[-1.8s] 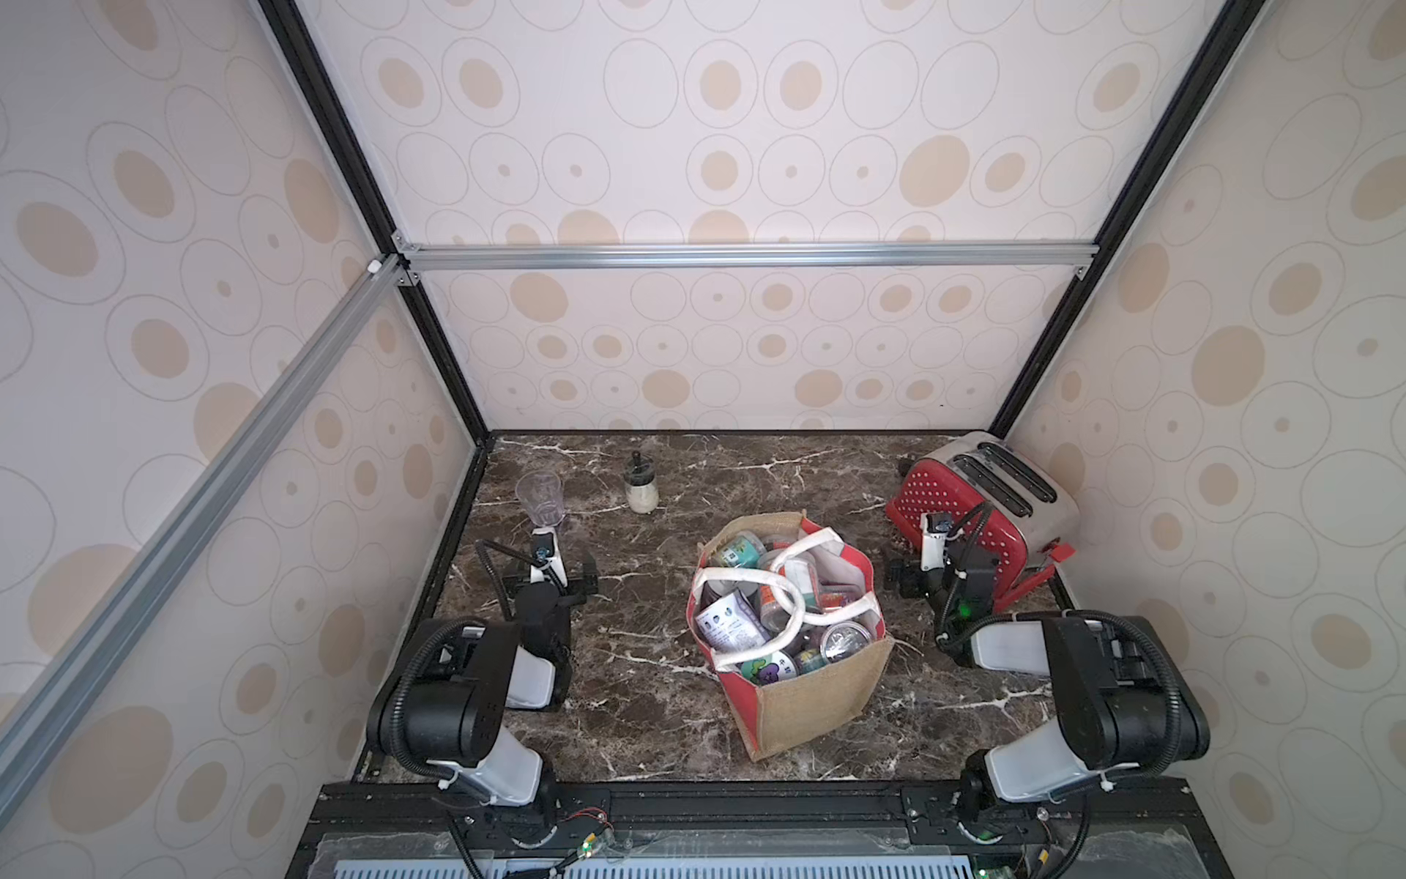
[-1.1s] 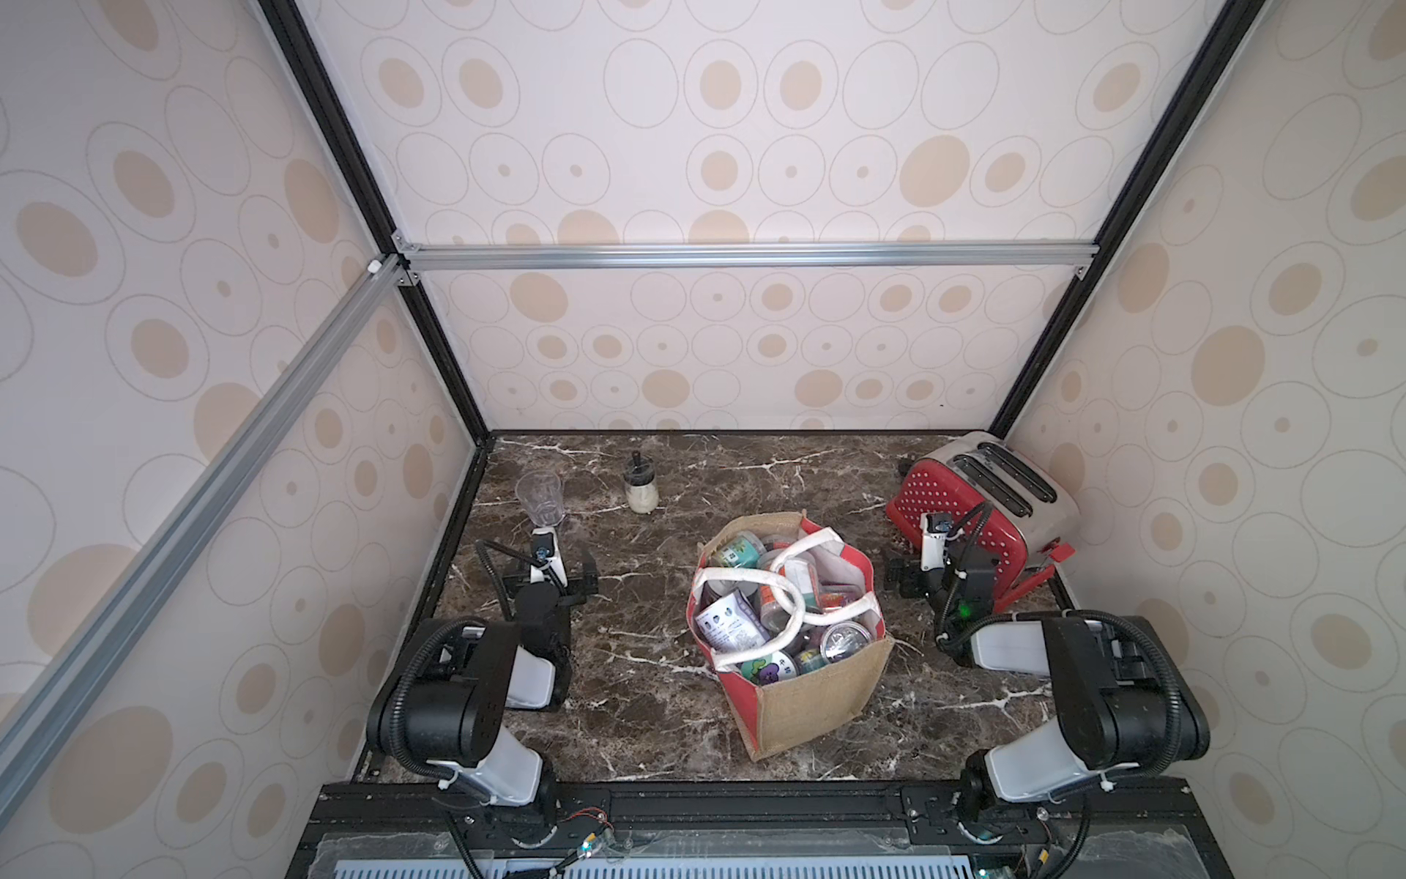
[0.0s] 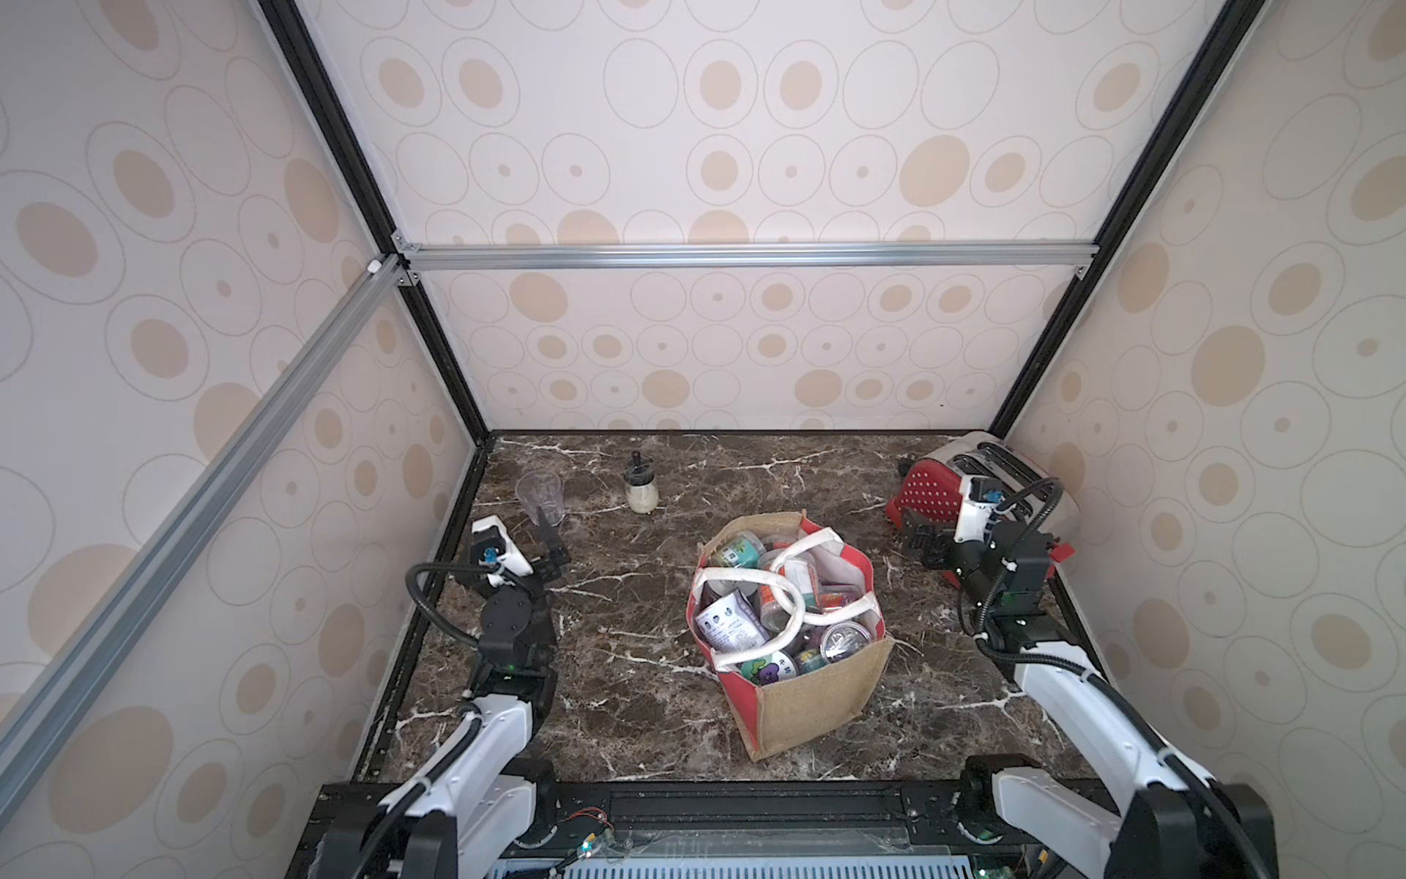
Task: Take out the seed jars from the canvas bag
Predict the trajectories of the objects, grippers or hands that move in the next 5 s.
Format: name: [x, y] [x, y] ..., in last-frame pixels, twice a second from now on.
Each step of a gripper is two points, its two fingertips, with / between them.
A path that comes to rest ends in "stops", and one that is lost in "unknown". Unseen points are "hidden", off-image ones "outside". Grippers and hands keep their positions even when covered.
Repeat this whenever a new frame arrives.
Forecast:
robot's left gripper: [478, 533]/[541, 512] [480, 477]/[545, 459] [543, 538]/[585, 519] [594, 535]/[636, 522] [714, 560]/[763, 570] [780, 620]/[825, 645] [768, 607]/[776, 610] [671, 612]/[685, 612] [611, 639]/[659, 631] [629, 634]/[685, 630] [603, 630]/[665, 622]
robot's right gripper: [904, 511]/[960, 512] [952, 499]/[1005, 513] [911, 552]/[947, 572] [871, 576]/[906, 589] [865, 575]/[909, 588] [864, 576]/[909, 589] [847, 588]/[885, 592] [788, 607]/[830, 587] [783, 595]/[805, 583] [879, 549]/[890, 547] [922, 585]/[958, 591]

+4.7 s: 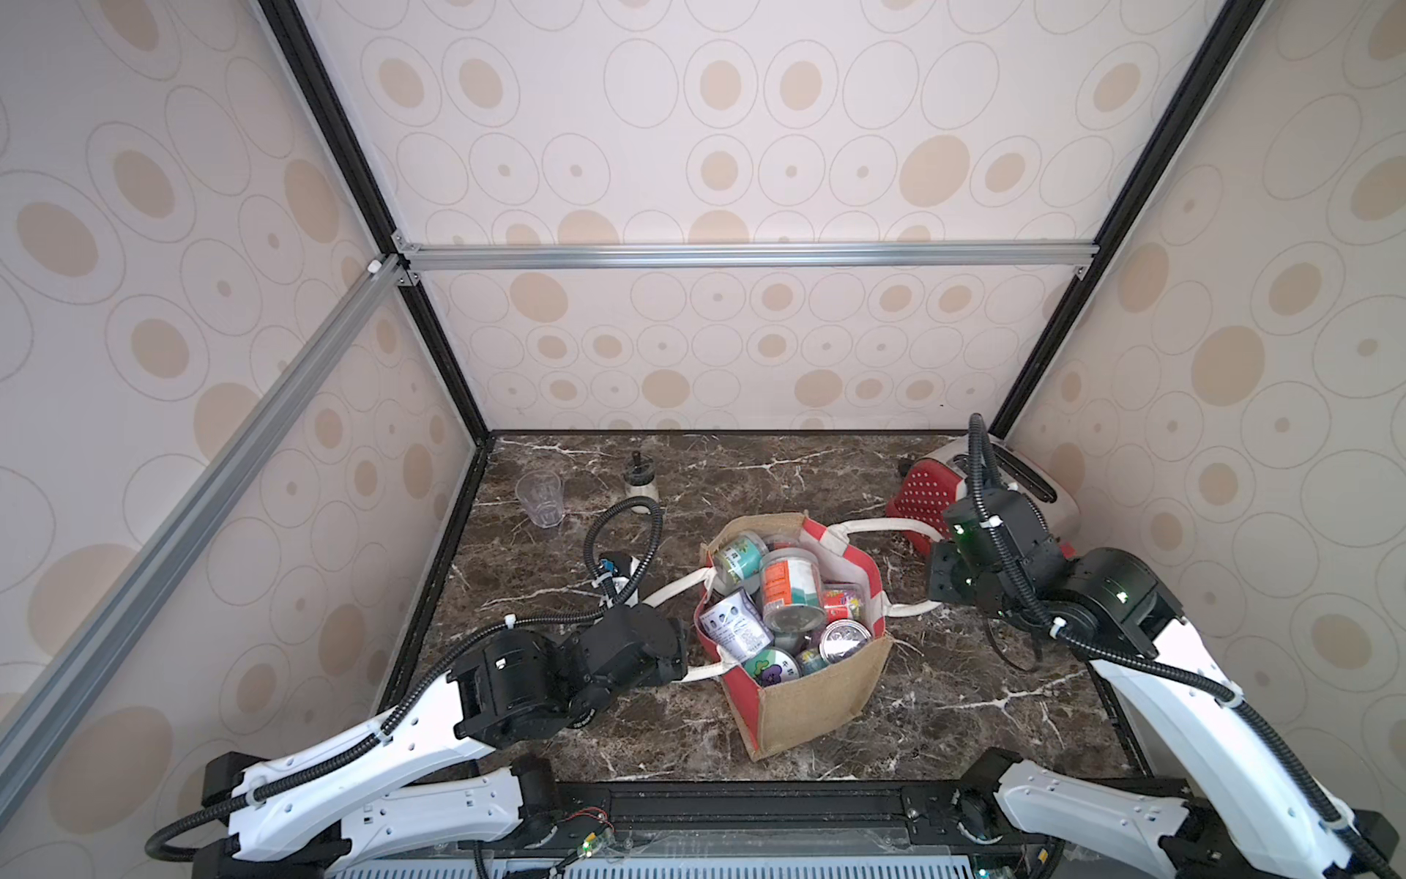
red and tan canvas bag: [791, 633] [791, 633] [791, 633] [791, 633] [791, 633] [770, 614] [718, 556] [708, 543] stops
large orange-label seed jar: [791, 589] [791, 589] [791, 589] [791, 589] [787, 589] [768, 575] [711, 518] [703, 506] stops
small teal-label seed jar: [740, 556] [740, 556] [740, 556] [740, 556] [740, 556] [728, 544] [674, 489] [668, 477] stops
robot's left gripper: [630, 633]/[687, 629] [593, 621]/[659, 610] [664, 613]/[730, 615] [664, 617]/[706, 616] [657, 603]/[695, 600] [669, 571]/[671, 571] [619, 510]/[620, 510] [592, 480]/[636, 477] [568, 494]/[631, 486] [569, 519]/[631, 510] [570, 519]/[632, 510]
robot's right gripper: [930, 559]/[945, 561] [922, 566]/[980, 577] [870, 580]/[915, 585] [857, 592]/[887, 594] [850, 590]/[866, 590] [840, 578]/[842, 578] [783, 520]/[784, 520] [761, 480]/[800, 484] [691, 475]/[744, 473] [678, 502]/[729, 501] [674, 504]/[715, 505]

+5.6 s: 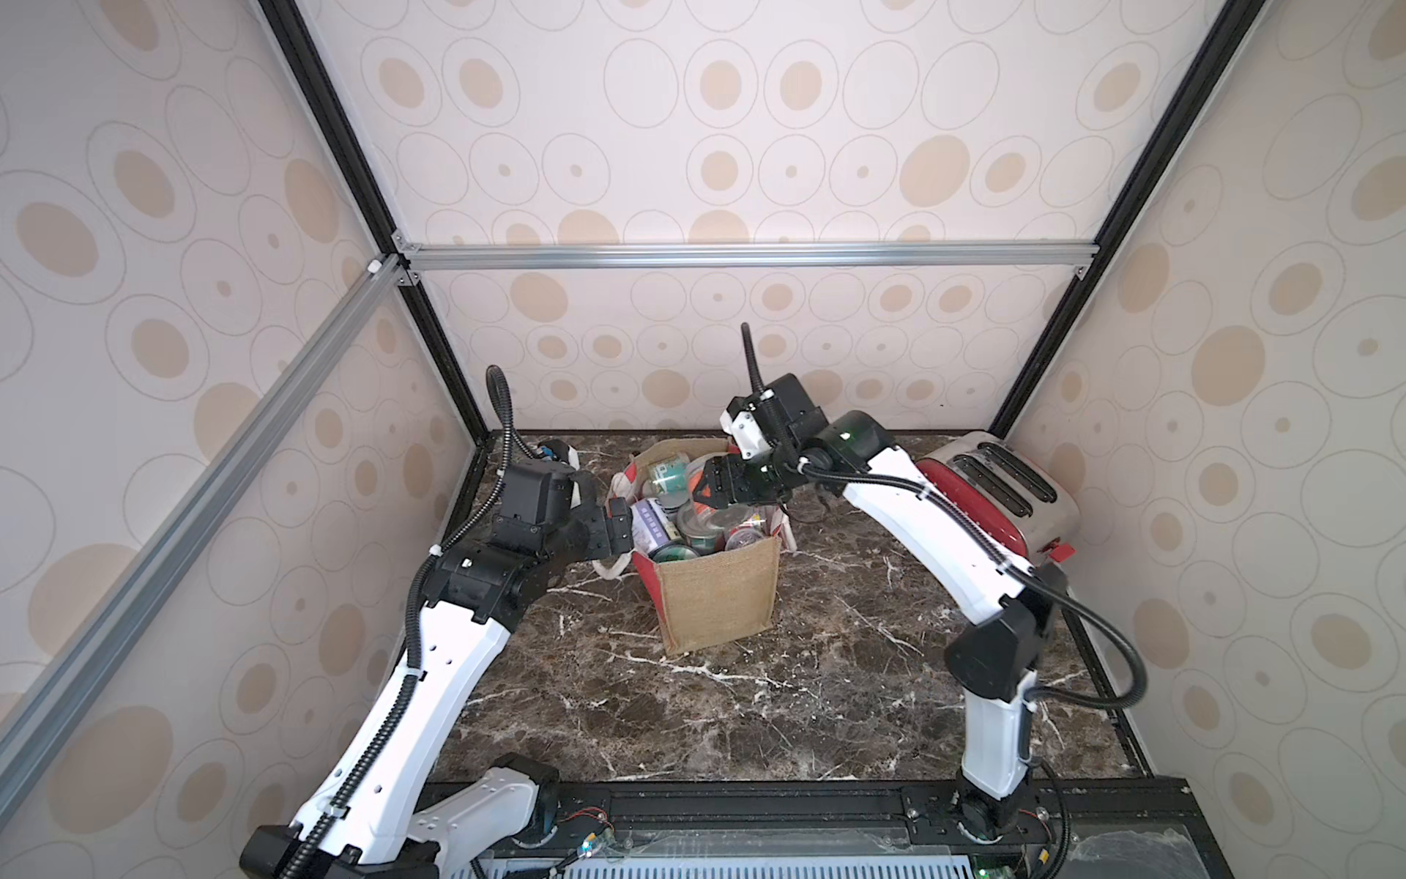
large orange-label seed jar: [712, 492] [781, 510] [830, 580] [806, 585] [804, 589] [812, 603] [832, 589] stops
robot's left gripper: [565, 523]/[627, 513] [563, 529]/[626, 519] [562, 527]/[626, 517] [566, 531]/[629, 520] [570, 532]/[632, 521] [569, 532]/[631, 520] [570, 536]/[631, 524] [571, 538]/[632, 525] [568, 509]/[630, 495] [617, 466]/[678, 472] [666, 463]/[712, 485]
robot's right gripper: [696, 496]/[736, 495] [789, 523]/[831, 513] [816, 587]/[856, 577] [790, 594]/[827, 583] [776, 595]/[813, 583] [791, 621]/[842, 607] [827, 615]/[883, 610] [864, 609]/[923, 616] [861, 569]/[922, 579] [829, 568]/[885, 577] [833, 571]/[889, 580]

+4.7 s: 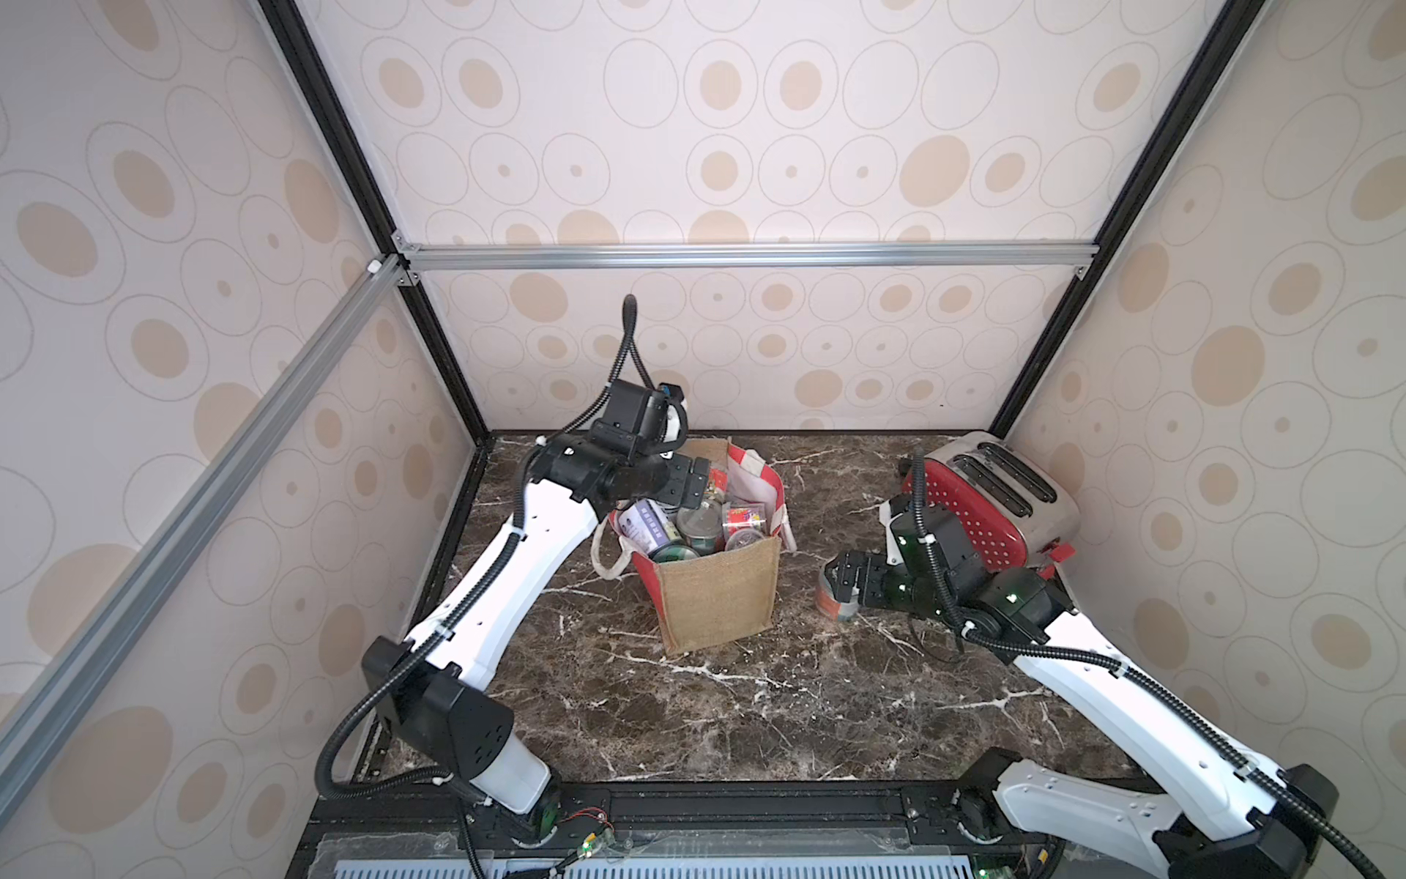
robot's left gripper: [646, 466]/[703, 480] [662, 465]/[708, 489] [648, 465]/[697, 491] [655, 490]/[700, 511] [661, 491]/[695, 507] [661, 475]/[696, 489] [705, 484]/[735, 502] [660, 457]/[720, 470] [651, 480]/[696, 489] [660, 481]/[695, 487] [664, 481]/[693, 486]
robot's right gripper: [829, 569]/[885, 578] [836, 573]/[891, 581] [837, 579]/[892, 587] [836, 581]/[890, 589] [834, 582]/[889, 590] [817, 544]/[863, 558] [786, 499]/[817, 517] [787, 537]/[825, 556] [802, 550]/[840, 570] stops

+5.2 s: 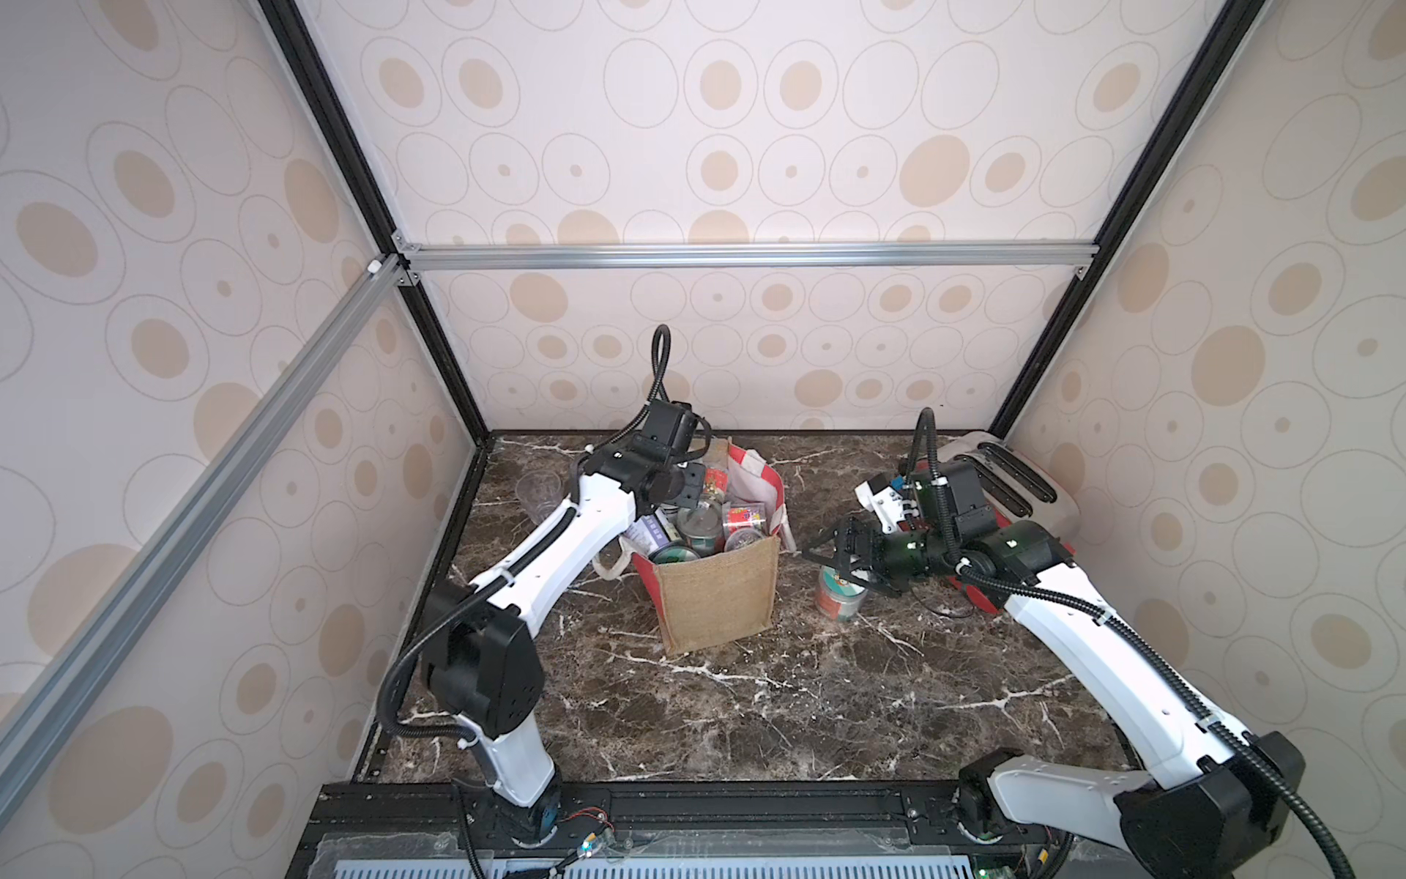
small teal-label seed jar: hidden [728, 476] [776, 506] [797, 525] [800, 527] [822, 534] [894, 574] [910, 602] [914, 620] stops
robot's left gripper: [664, 478]/[694, 483] [714, 486]/[745, 501] [765, 509]/[794, 530] [783, 524]/[811, 547] [782, 525]/[814, 549] [760, 515]/[815, 552] [732, 493]/[793, 522] [674, 489]/[733, 501] [637, 492]/[697, 503] [652, 469]/[713, 479] [683, 481]/[731, 491]
robot's right gripper: [805, 552]/[840, 574] [800, 508]/[829, 535] [792, 478]/[812, 507] [775, 488]/[795, 516] [774, 500]/[787, 520] [801, 509]/[821, 524] [883, 545]/[914, 557] [905, 577]/[938, 590] [903, 593]/[943, 610] [903, 590]/[958, 614] [913, 588]/[972, 610]

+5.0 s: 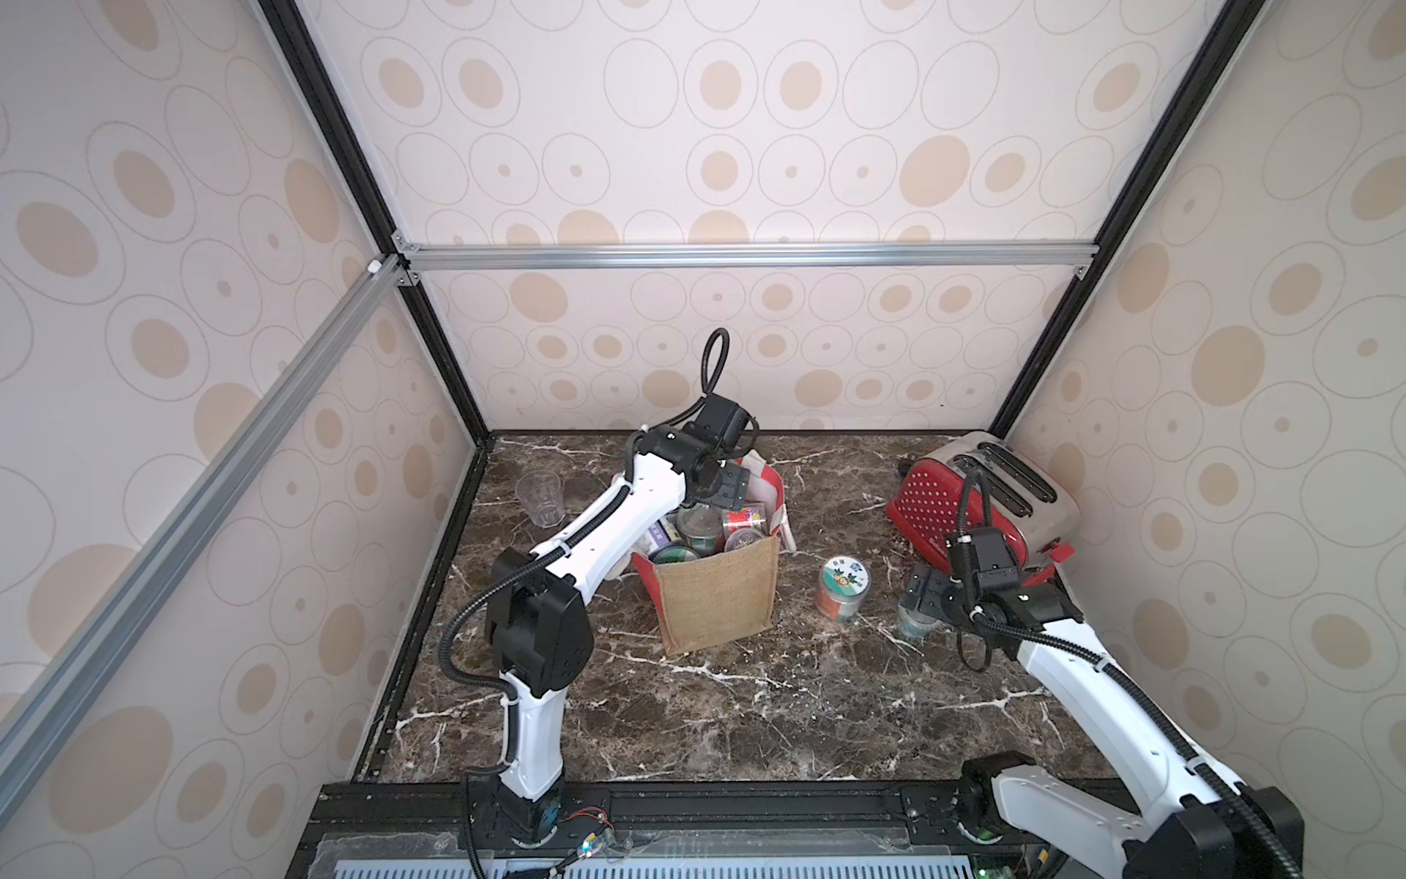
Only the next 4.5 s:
small red-label seed jar: hidden hidden hidden hidden [740, 468] [772, 490] [794, 505] [806, 520] [826, 581] [844, 646]
robot's left gripper: [683, 481]/[731, 491] [689, 483]/[730, 487] [694, 480]/[725, 481] [692, 456]/[724, 455] [724, 460]/[755, 463] [774, 482]/[802, 498] [789, 496]/[817, 515] [780, 489]/[828, 524] [722, 491]/[781, 517] [643, 497]/[698, 500]
robot's right gripper: [913, 588]/[972, 610] [911, 579]/[970, 601] [908, 578]/[966, 599] [894, 563]/[948, 584] [846, 514]/[878, 535] [817, 471]/[834, 497] [776, 494]/[794, 514] [777, 496]/[793, 512] [817, 582]/[844, 585] [832, 662]/[867, 652]

